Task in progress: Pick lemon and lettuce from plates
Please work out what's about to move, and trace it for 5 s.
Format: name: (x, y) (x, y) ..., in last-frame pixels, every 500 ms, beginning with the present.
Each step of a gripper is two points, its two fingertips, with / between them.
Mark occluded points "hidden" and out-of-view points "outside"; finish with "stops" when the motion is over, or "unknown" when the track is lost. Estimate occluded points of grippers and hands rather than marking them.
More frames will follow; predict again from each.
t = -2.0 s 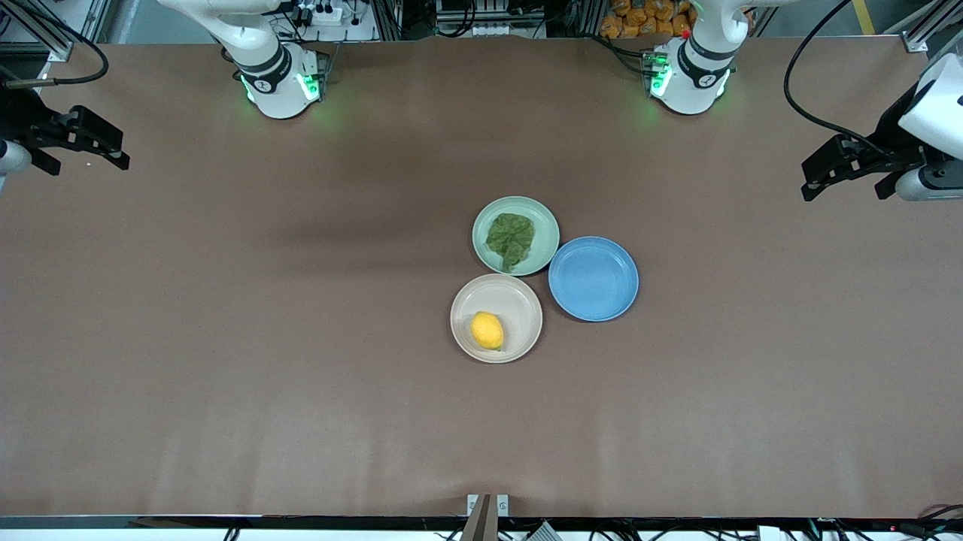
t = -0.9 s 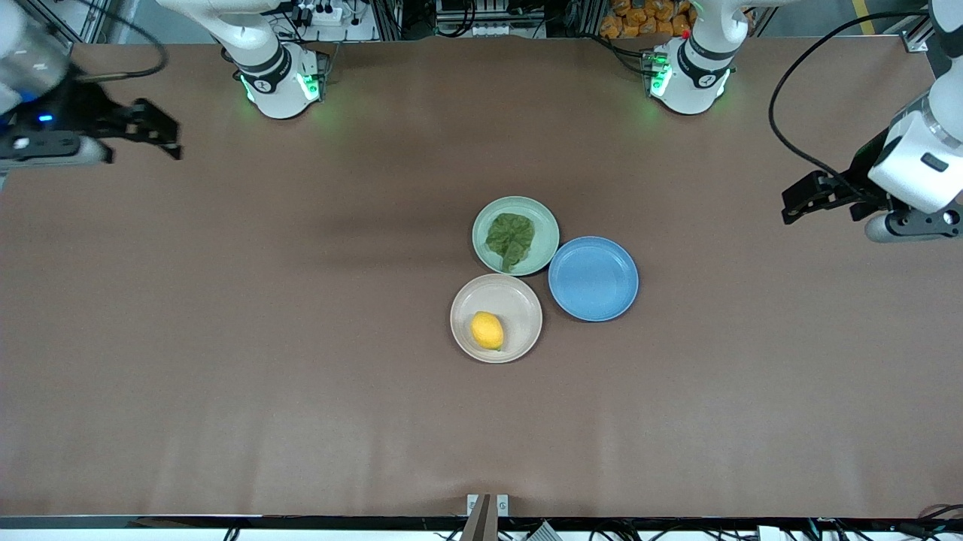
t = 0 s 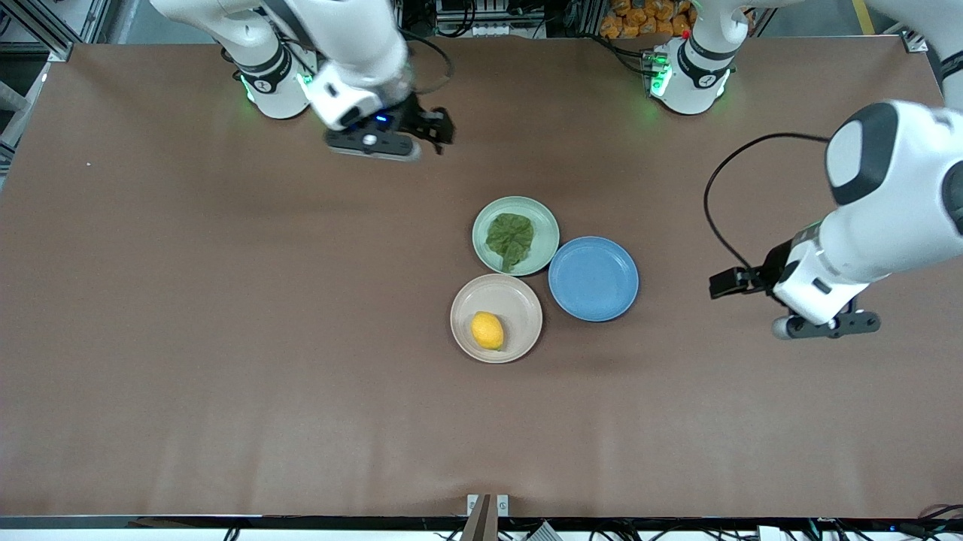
green lettuce leaf: (510, 239) (510, 239) (510, 239) (510, 239) (510, 239) (509, 237) (493, 220) (397, 188) (258, 226) (163, 249) (176, 281)
robot's left gripper: (714, 293)/(764, 290) (637, 330)/(681, 323) (583, 340)/(621, 322) (541, 326)/(576, 307) (521, 334)/(555, 317) (521, 338)/(556, 321) (522, 343)/(557, 325) (502, 338)/(537, 322) (468, 333)/(502, 318) (468, 337)/(500, 323) (469, 333)/(493, 324)
robot's right gripper: (384, 143)/(435, 149) (479, 185)/(519, 197) (485, 216)/(520, 228) (491, 243)/(522, 256) (501, 249)/(522, 258) (509, 256)/(510, 257) (493, 231)/(494, 231) (404, 203)/(405, 204) (251, 240)/(252, 241) (168, 262)/(169, 262) (178, 289)/(179, 289)

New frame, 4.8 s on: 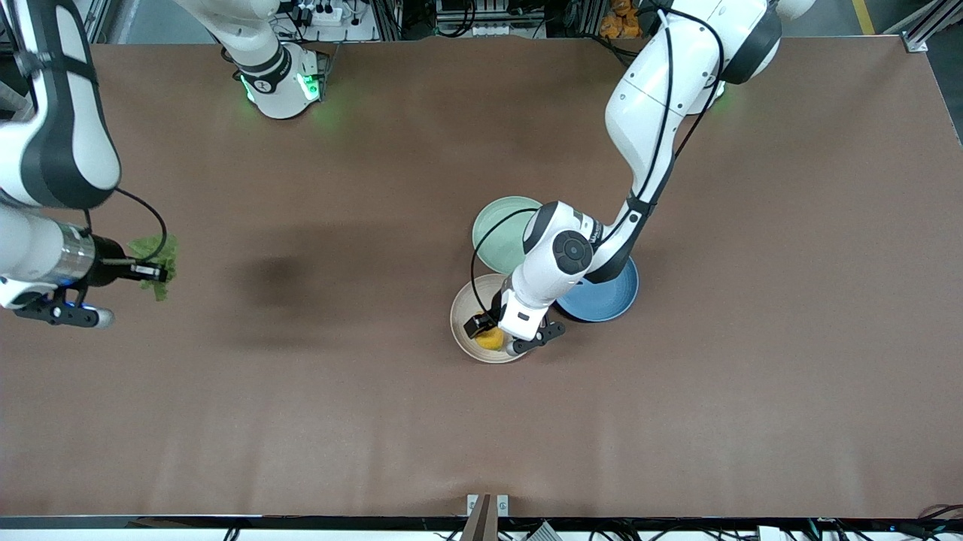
green lettuce leaf: (155, 263) (204, 303) (229, 328) (229, 333) stops
yellow lemon: (486, 331) (486, 331) (506, 332) (574, 336) (643, 339) (705, 337) (714, 331) (722, 325) stops
robot's left gripper: (469, 335)/(497, 323) (469, 334)/(493, 325) (488, 333)/(514, 323) (549, 336)/(574, 324) (623, 343)/(648, 332) (692, 339)/(719, 331) (713, 328)/(740, 321) (705, 327)/(742, 319) (715, 316)/(754, 307) (743, 273)/(784, 264) (805, 247)/(859, 239)
robot's right gripper: (161, 276)/(162, 276) (206, 313)/(207, 313) (216, 333)/(229, 335) (155, 319)/(200, 323) (109, 284)/(164, 288) (49, 211)/(115, 218) (16, 163)/(84, 170) (17, 161)/(86, 168) (15, 164)/(82, 171) (32, 162)/(97, 166) (43, 160)/(108, 160)

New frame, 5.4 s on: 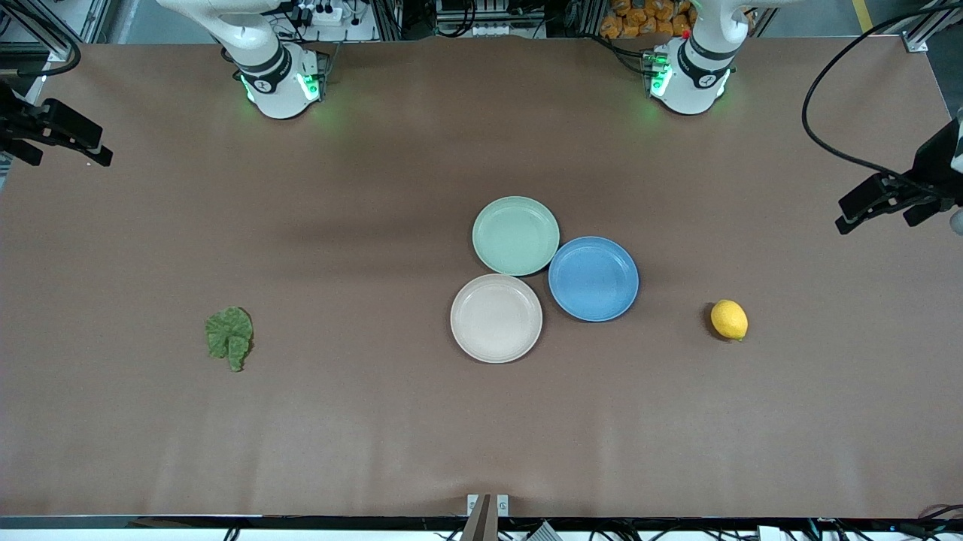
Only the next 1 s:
robot's left gripper: (840, 230)/(903, 222) (831, 203)/(898, 203) (832, 202)/(900, 202)
robot's right gripper: (43, 159)/(108, 160) (34, 158)/(99, 160) (7, 158)/(72, 163)

